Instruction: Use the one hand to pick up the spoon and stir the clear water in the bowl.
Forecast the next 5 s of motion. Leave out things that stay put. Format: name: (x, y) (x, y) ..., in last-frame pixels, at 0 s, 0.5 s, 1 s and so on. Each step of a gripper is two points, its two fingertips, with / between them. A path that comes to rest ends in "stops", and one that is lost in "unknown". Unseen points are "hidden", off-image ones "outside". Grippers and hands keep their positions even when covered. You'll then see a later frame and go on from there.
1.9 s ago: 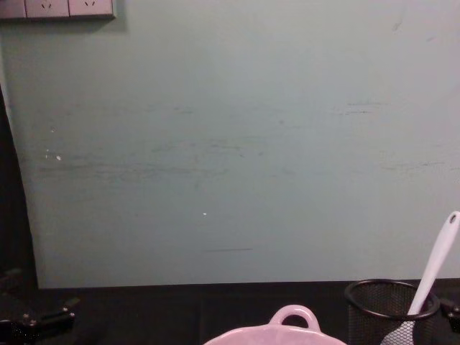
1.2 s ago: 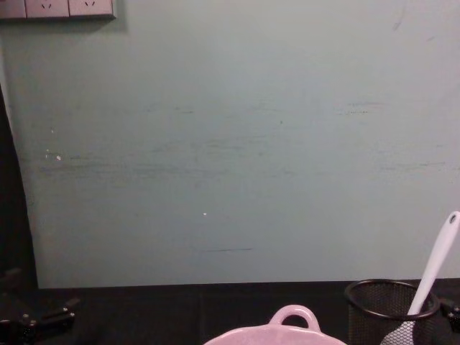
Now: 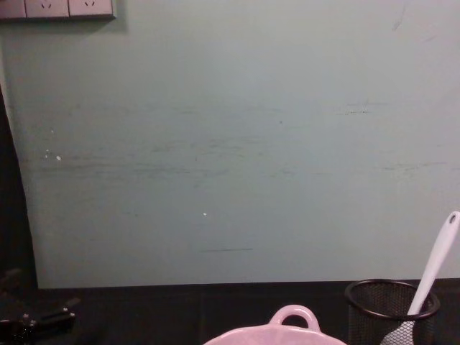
white silicone spatula: (418, 303) (418, 303) (418, 303) (418, 303) (418, 303) (418, 303) (418, 303) (419, 302) (423, 291) (421, 244) (385, 178)
robot's right gripper: outside outside (455, 239)/outside (434, 228)/outside (423, 229)/outside (419, 230)/(457, 253) (425, 233)/(451, 249) (437, 240)/(445, 244) (440, 239)/(445, 242) (435, 183)/(441, 183) (396, 101)/(402, 100)

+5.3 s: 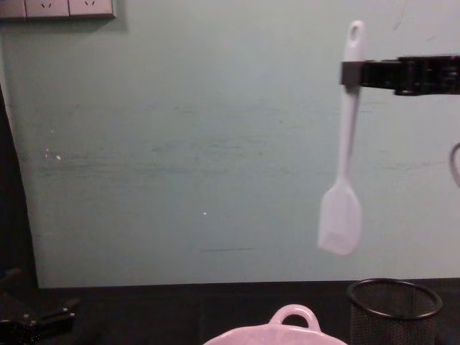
white silicone spatula: (346, 145) (316, 198) (287, 251) (271, 280) (264, 293) (257, 306) (271, 297) (285, 287) (292, 281) (289, 282) (286, 283)
robot's right gripper: (352, 74)/(358, 72) (284, 133)/(290, 132) (271, 203)/(276, 201) (271, 199)/(276, 197) (277, 217)/(282, 213) (250, 237)/(255, 232) (206, 237)/(212, 233) (247, 221)/(252, 217) (288, 225)/(294, 220) (228, 251)/(234, 246) (224, 228)/(230, 224)

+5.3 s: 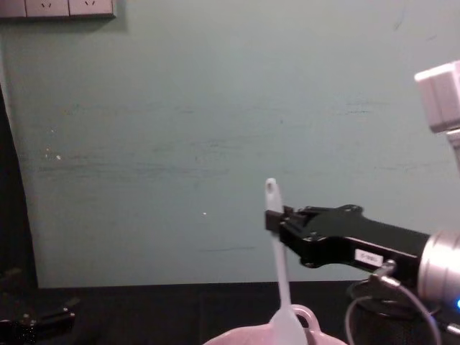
white silicone spatula: (284, 284) (308, 298) (254, 318) (234, 300) (289, 280) (258, 293) (227, 306) (260, 294) (285, 290) (277, 308) (248, 307)
robot's right gripper: (268, 218)/(274, 215) (299, 228)/(305, 224) (252, 246)/(258, 242) (220, 233)/(227, 229) (276, 214)/(283, 211) (292, 231)/(299, 227) (224, 242)/(232, 238) (236, 222)/(243, 219) (296, 222)/(303, 219) (292, 234)/(298, 230) (227, 246)/(234, 242)

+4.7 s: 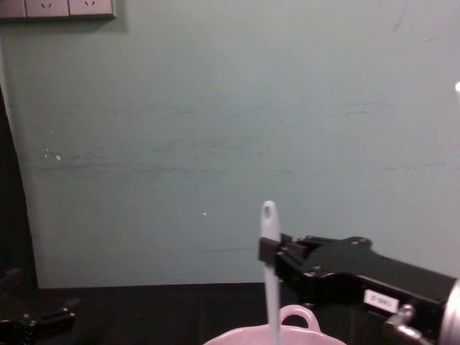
white silicone spatula: (273, 315) (231, 301) (267, 302) (303, 303) (279, 302) (241, 299) (230, 301) (227, 303) (223, 305) (241, 292) (285, 291)
robot's right gripper: (267, 246)/(274, 243) (219, 233)/(226, 230) (270, 223)/(276, 220) (308, 236)/(315, 232) (247, 250)/(255, 247) (208, 234)/(216, 230) (267, 219)/(274, 217) (299, 232)/(305, 229) (229, 233)/(236, 230) (215, 220)/(222, 217) (286, 219)/(292, 217)

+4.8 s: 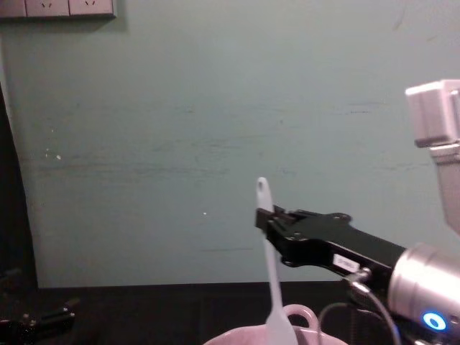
white silicone spatula: (274, 283) (301, 303) (240, 312) (248, 295) (294, 280) (316, 248) (348, 197) (398, 187) (420, 209) (414, 238) (410, 258)
robot's right gripper: (258, 215)/(265, 212) (292, 232)/(298, 229) (213, 243)/(220, 240) (226, 227)/(233, 224) (294, 218)/(300, 216) (307, 179)/(314, 178) (339, 119)/(347, 118) (417, 107)/(424, 107) (430, 135)/(436, 137) (425, 165)/(431, 167) (421, 200)/(427, 201)

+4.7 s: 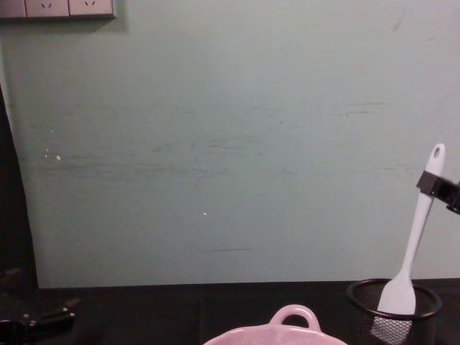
white silicone spatula: (412, 249) (409, 264) (406, 279) (404, 292) (407, 294) (409, 297) (413, 299) (414, 300) (417, 303) stops
robot's right gripper: (425, 179)/(431, 181) (414, 211)/(420, 213) (414, 220)/(420, 221) (415, 226)/(421, 228) (411, 223)/(423, 227) (398, 219)/(432, 229) (393, 218)/(439, 231) (393, 223)/(440, 233) (403, 235)/(457, 232) (408, 246)/outside (434, 235)/outside

